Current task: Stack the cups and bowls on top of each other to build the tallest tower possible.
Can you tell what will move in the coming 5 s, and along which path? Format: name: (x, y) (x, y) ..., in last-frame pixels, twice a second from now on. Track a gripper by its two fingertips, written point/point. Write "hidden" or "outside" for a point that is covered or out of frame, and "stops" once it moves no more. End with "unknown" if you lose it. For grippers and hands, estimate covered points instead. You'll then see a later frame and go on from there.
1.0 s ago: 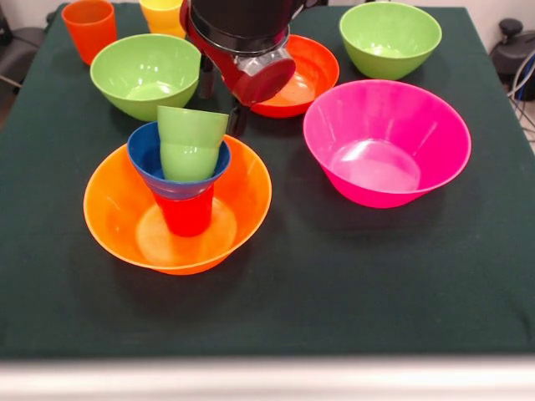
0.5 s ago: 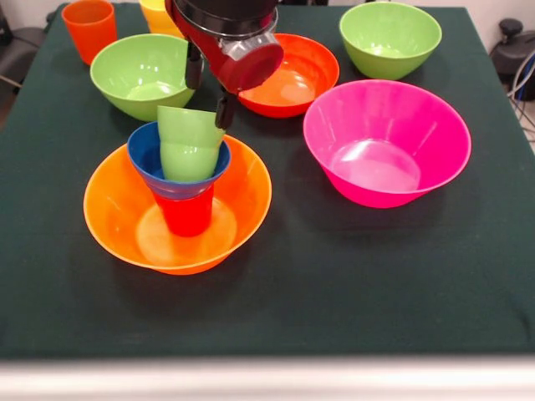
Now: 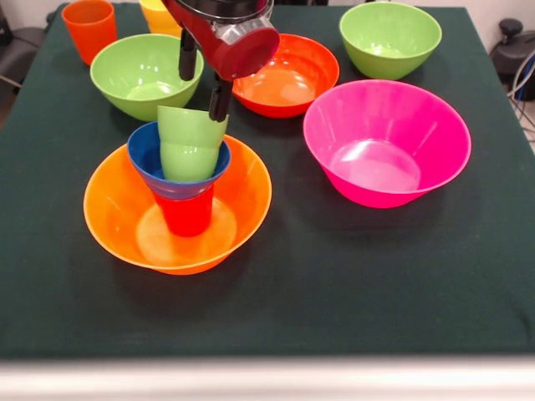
green cup: (191, 144) (191, 144) (191, 144) (191, 144) (191, 144) (191, 143) (193, 138) (193, 138) (193, 138) (192, 135) (190, 124)
small blue bowl: (179, 161) (179, 161) (179, 161) (179, 161) (179, 161) (179, 160) (192, 160) (192, 160) (192, 160) (194, 157) (199, 151)
red cup: (184, 203) (184, 203) (184, 203) (184, 203) (184, 203) (184, 203) (198, 200) (198, 200) (198, 200) (200, 199) (205, 194)
gripper: (212, 117)/(189, 86) (211, 115)/(188, 85) (217, 117)/(194, 87) (219, 121)/(196, 91) (216, 144)/(194, 116) (221, 155)/(200, 127) (222, 152)/(201, 125) (220, 134)/(198, 107) (212, 123)/(190, 95) (205, 120)/(186, 93) (216, 105)/(198, 79)

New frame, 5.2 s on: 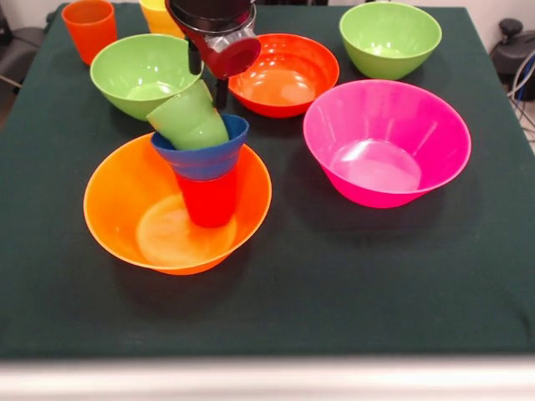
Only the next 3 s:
green cup: (189, 120) (176, 126) (165, 108) (164, 109) (176, 109) (129, 123) (95, 145)
small blue bowl: (201, 148) (190, 151) (178, 136) (178, 136) (182, 137) (140, 147) (116, 164)
red cup: (207, 192) (204, 192) (197, 180) (196, 181) (192, 185) (165, 192) (148, 205)
gripper: (214, 111)/(196, 86) (201, 114)/(195, 105) (200, 113)/(200, 113) (193, 119)/(193, 119) (191, 140)/(172, 116) (148, 137)/(124, 117) (67, 121)/(41, 107)

